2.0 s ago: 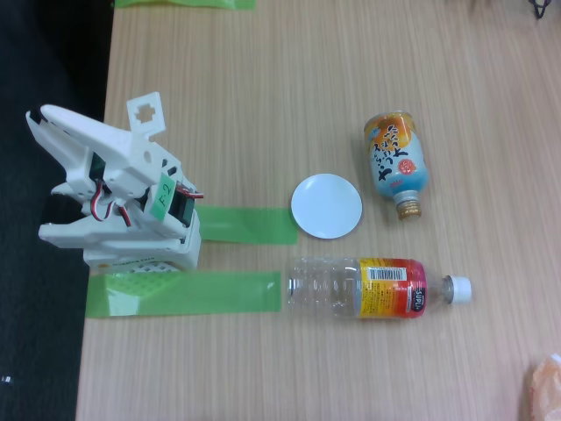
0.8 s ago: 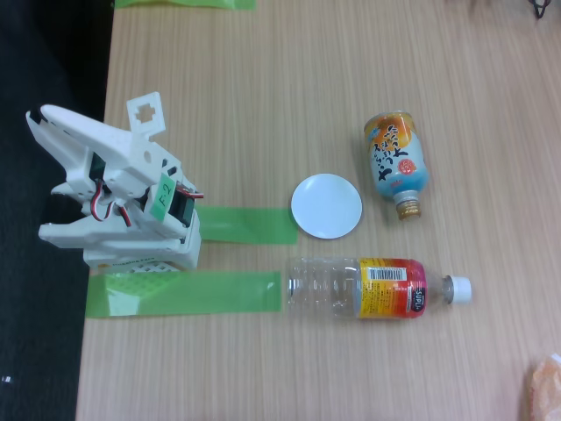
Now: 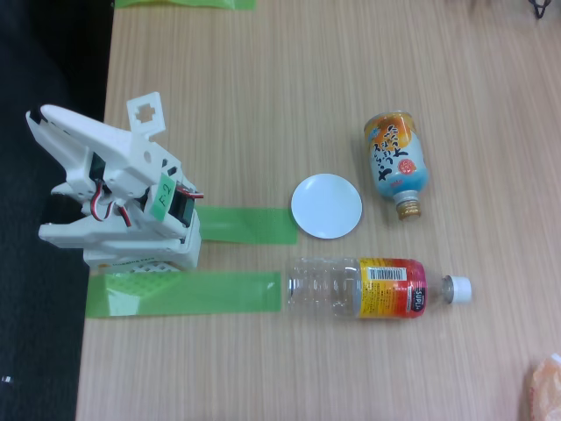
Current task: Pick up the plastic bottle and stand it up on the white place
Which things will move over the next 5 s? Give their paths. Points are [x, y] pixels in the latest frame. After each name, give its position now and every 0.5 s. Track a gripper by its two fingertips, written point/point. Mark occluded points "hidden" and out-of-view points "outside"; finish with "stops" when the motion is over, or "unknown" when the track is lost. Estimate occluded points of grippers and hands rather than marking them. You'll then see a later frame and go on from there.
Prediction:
gripper: [37, 109]/[33, 110] [37, 109]/[33, 110] [37, 109]/[33, 110] [37, 109]/[33, 110] [106, 101]/[100, 99] [235, 117]/[195, 59] [387, 138]/[387, 61] [536, 260]/[559, 205] [510, 318]/[526, 274] [491, 315]/[507, 276] [488, 312]/[501, 274]

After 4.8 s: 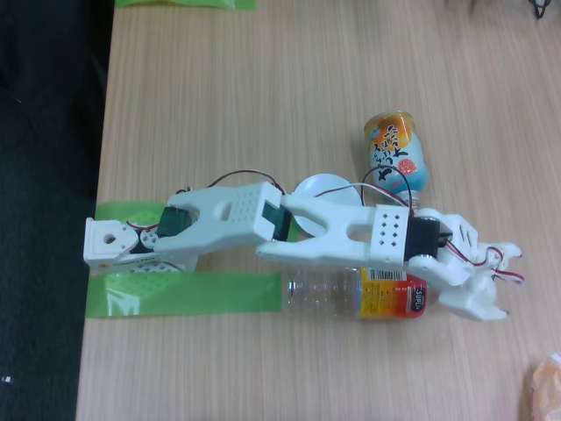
clear plastic bottle with red and yellow label: [373, 288] [373, 288] [373, 288] [373, 288] [373, 288] [373, 292] [377, 286] [393, 260] [412, 237] [415, 208] [388, 176]
gripper: [508, 310]/[521, 271] [476, 317]/[486, 279] [451, 321]/[458, 285] [455, 321]/[462, 285] [461, 322]/[466, 289] [460, 323]/[464, 305] [474, 311]/[476, 293] [499, 267]/[502, 248] [507, 269]/[510, 248] [545, 238]/[551, 214] [475, 185]/[479, 159]

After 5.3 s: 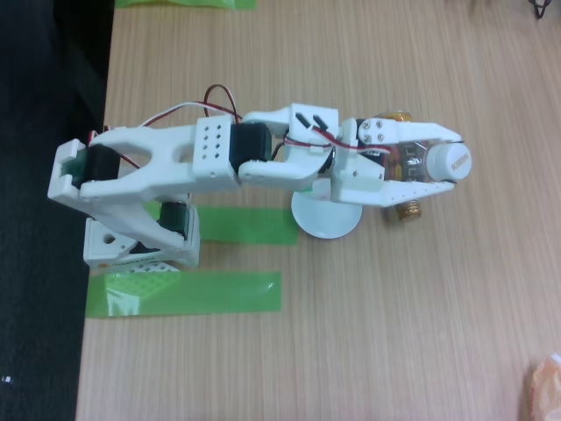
clear plastic bottle with red and yellow label: [371, 168] [351, 169] [333, 172] [326, 163] [327, 160] [333, 167] [341, 168] [340, 174] [339, 174] [336, 173] [334, 173]
gripper: [459, 174]/[461, 149] [427, 168]/[425, 141] [384, 170]/[381, 144] [357, 125]/[350, 102] [352, 114]/[344, 92] [364, 122]/[356, 101] [378, 122]/[370, 102] [377, 132]/[370, 112] [376, 135]/[369, 114] [375, 134]/[358, 89] [366, 127]/[347, 77]

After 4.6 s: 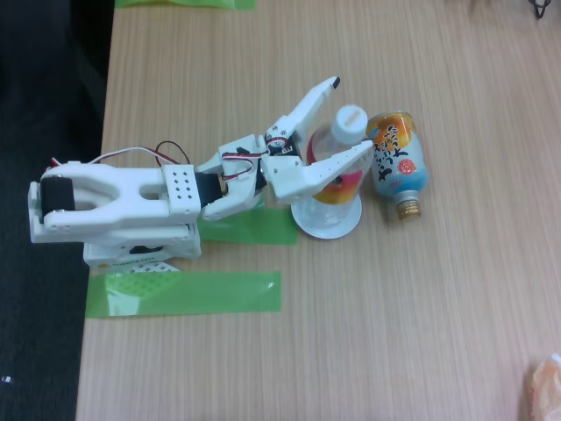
gripper: [374, 135]/[357, 88] [363, 125]/[343, 75] [324, 115]/[297, 58] [245, 108]/[179, 68] [133, 99]/[82, 89] [54, 109]/[50, 109] [36, 115]/[33, 115] stops

